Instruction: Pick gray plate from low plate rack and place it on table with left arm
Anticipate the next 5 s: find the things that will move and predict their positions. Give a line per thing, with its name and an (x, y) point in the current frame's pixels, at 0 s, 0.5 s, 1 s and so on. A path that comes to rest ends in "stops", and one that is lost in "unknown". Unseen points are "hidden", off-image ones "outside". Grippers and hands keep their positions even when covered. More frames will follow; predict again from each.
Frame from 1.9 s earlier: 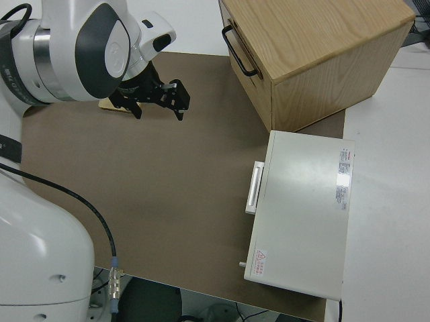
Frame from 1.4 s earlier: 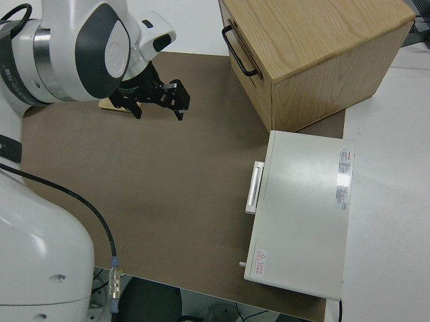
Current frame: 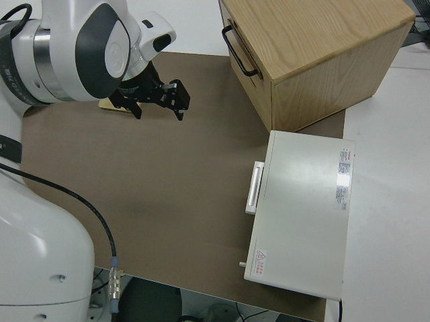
gray plate: hidden hidden hidden (6, 170) (11, 171) (15, 172) stops

